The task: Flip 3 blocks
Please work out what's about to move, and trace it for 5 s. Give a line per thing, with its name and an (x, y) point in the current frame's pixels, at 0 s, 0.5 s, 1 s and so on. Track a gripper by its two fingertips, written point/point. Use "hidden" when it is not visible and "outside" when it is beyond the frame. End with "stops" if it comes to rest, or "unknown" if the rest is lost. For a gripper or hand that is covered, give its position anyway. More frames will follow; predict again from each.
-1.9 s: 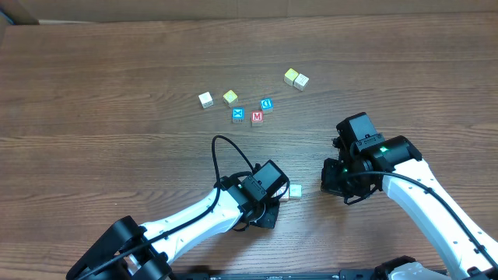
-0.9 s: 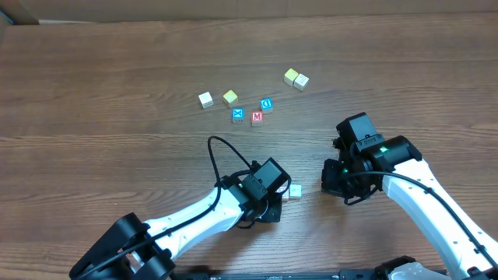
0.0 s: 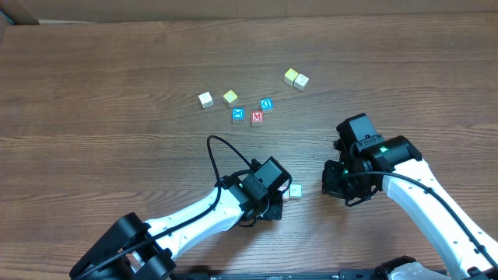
robot's left gripper: (271, 208)/(272, 208) (272, 207)/(272, 207) (272, 204)/(272, 204) (266, 208)/(266, 208) (247, 213)/(247, 213) (235, 208)/(235, 208) (230, 204)/(230, 204) stops
robot's right gripper: (327, 191)/(327, 191) (327, 191)/(328, 191) (328, 191)/(328, 191) (328, 191)/(328, 191) (323, 186)/(329, 187) (318, 167)/(318, 167) (311, 169)/(311, 169) (295, 178)/(295, 178) (293, 181)/(293, 181) stops

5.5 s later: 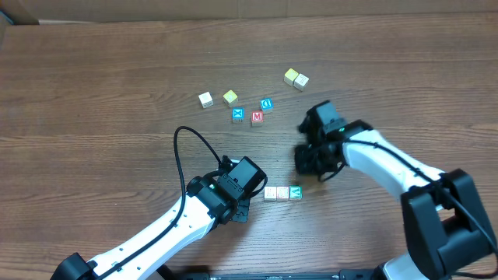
robot's left gripper: (229, 204)/(230, 204) (228, 202)/(228, 202) (229, 200)/(229, 200) (229, 200)/(229, 200) (228, 198)/(232, 198) (242, 196)/(242, 196) (253, 194)/(253, 194) (255, 196)/(256, 196) (258, 198)/(258, 198) (262, 195)/(262, 195) (263, 195)/(263, 195)
robot's right gripper: (301, 167)/(301, 167) (321, 185)/(321, 185) (308, 190)/(308, 190) (304, 190)/(304, 190) stops

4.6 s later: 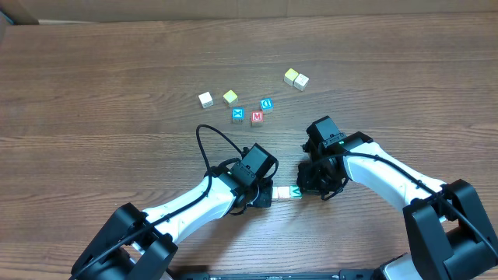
green V letter block: (296, 192) (296, 191) (296, 190) (294, 188) (293, 186) (292, 184) stops
robot's left gripper: (262, 195)/(262, 195) (263, 196)/(263, 196) (263, 199)/(264, 199) (263, 200)/(263, 200) (263, 200)/(263, 200) (263, 201)/(263, 201) (264, 201)/(264, 201) (264, 201)/(264, 201) (267, 208)/(267, 208) stops
robot's right gripper: (304, 191)/(304, 191) (304, 190)/(304, 190) (303, 187)/(303, 187) (301, 184)/(301, 184) (299, 181)/(299, 181) (298, 180)/(298, 180) (298, 179)/(298, 179) stops

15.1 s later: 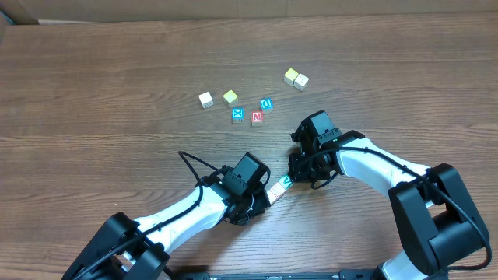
robot's left gripper: (262, 208)/(262, 208) (263, 208)/(263, 207) (264, 208)/(265, 208) (265, 209)/(265, 209) (267, 210)/(267, 210) (267, 209)/(267, 209) (268, 211)/(269, 211) (271, 210)/(271, 210) stops
robot's right gripper: (290, 177)/(290, 177) (290, 175)/(290, 175) (290, 175)/(290, 175) (289, 173)/(289, 173) (288, 172)/(288, 172) (288, 171)/(288, 171) (287, 171)/(287, 171) stops

